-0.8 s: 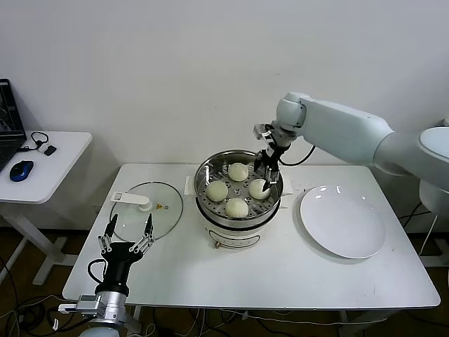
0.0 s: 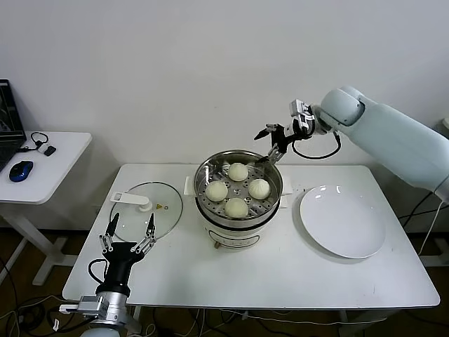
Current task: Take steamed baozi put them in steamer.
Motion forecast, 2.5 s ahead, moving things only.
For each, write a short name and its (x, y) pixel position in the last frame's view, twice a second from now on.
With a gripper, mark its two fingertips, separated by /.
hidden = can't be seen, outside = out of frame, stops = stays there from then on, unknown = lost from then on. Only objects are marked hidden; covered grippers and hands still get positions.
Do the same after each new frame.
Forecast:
right gripper: (257, 161)/(254, 139) (246, 138)/(255, 115) (263, 126)/(282, 107) (292, 161)/(317, 149) (308, 193)/(335, 185) (315, 223)/(343, 218)

